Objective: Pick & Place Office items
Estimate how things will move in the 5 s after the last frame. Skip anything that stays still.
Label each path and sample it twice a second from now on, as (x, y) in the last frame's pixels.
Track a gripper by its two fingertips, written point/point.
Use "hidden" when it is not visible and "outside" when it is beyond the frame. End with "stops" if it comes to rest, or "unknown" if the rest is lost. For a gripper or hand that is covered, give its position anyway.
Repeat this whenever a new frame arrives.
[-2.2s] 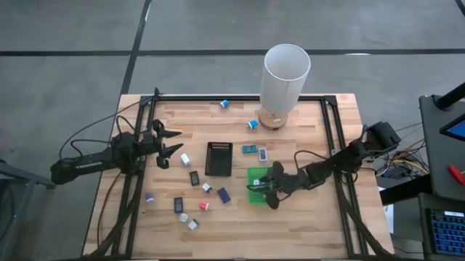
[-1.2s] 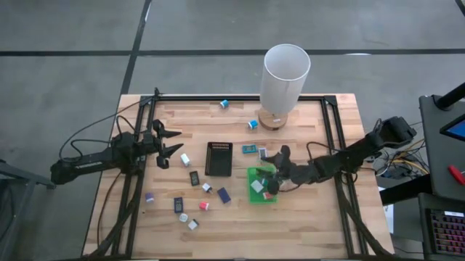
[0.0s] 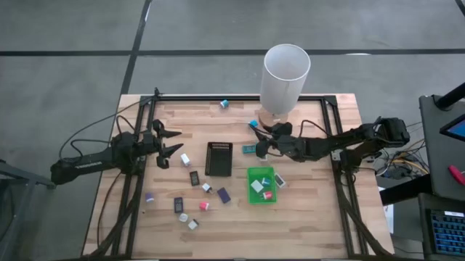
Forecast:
robot's right gripper: (256, 131)/(263, 127) (250, 130)/(257, 126) (245, 127)/(253, 122) (244, 129)/(251, 124) (246, 125)/(253, 120) (249, 124)/(257, 120) (249, 126)/(257, 122) stops

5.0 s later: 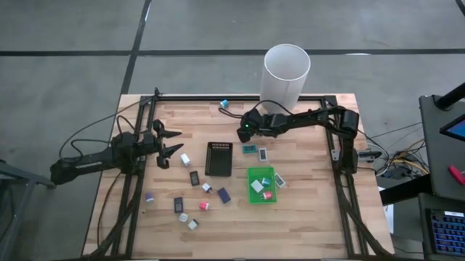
blue and white stamp: hidden hidden hidden hidden (263, 152) (269, 170) (266, 180) (265, 182) (263, 186) (259, 189) (258, 191)
robot's right gripper: (248, 128)/(255, 124) (245, 127)/(251, 123) (240, 126)/(246, 121) (244, 131)/(250, 126) (258, 150)/(263, 142) (268, 175)/(270, 167) (264, 185)/(263, 176) (265, 188)/(264, 179) (265, 188)/(264, 179) (264, 189)/(263, 177) (257, 179)/(258, 167)

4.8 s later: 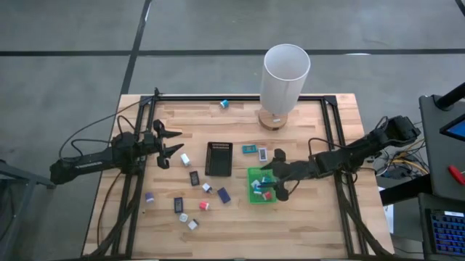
robot's right gripper: (260, 182)/(260, 169) (251, 172)/(253, 159) (244, 164)/(244, 151) (243, 154)/(244, 142) (231, 134)/(237, 125) (229, 121)/(237, 114) (222, 117)/(229, 111) (220, 112)/(228, 106) (222, 112)/(230, 108) (223, 114)/(231, 110) (214, 135)/(219, 127)

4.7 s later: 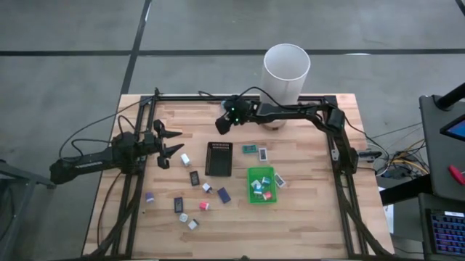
robot's left gripper: (182, 134)/(184, 144) (182, 134)/(184, 144) (182, 134)/(184, 144) (182, 134)/(184, 144) (182, 134)/(184, 144) (182, 134)/(184, 144) (182, 134)/(184, 144) (182, 132)/(184, 142) (184, 123)/(187, 133) (204, 110)/(210, 118) (215, 106)/(220, 112)
robot's right gripper: (218, 123)/(225, 118) (214, 138)/(219, 129) (235, 144)/(236, 136) (263, 142)/(264, 131) stops

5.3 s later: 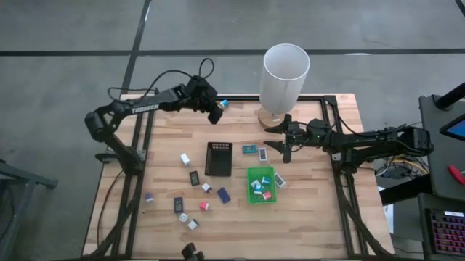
robot's left gripper: (218, 104)/(223, 110) (220, 103)/(225, 111) (220, 103)/(226, 110) (219, 103)/(225, 110) (221, 102)/(227, 108) (221, 104)/(227, 110) (219, 103)/(226, 109) (219, 105)/(223, 108) (219, 107)/(222, 109) (219, 106)/(222, 109) (230, 103)/(233, 105)

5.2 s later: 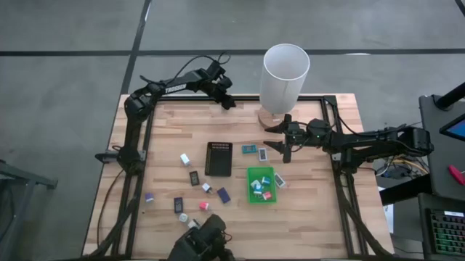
robot's left gripper: (232, 104)/(236, 107) (232, 102)/(235, 104) (223, 99)/(228, 101) (224, 101)/(229, 104) (223, 103)/(228, 106) (234, 105)/(238, 108) (238, 99)/(242, 102) (236, 101)/(241, 105) (243, 113)/(246, 116) (237, 101)/(239, 106) (241, 104)/(243, 109)

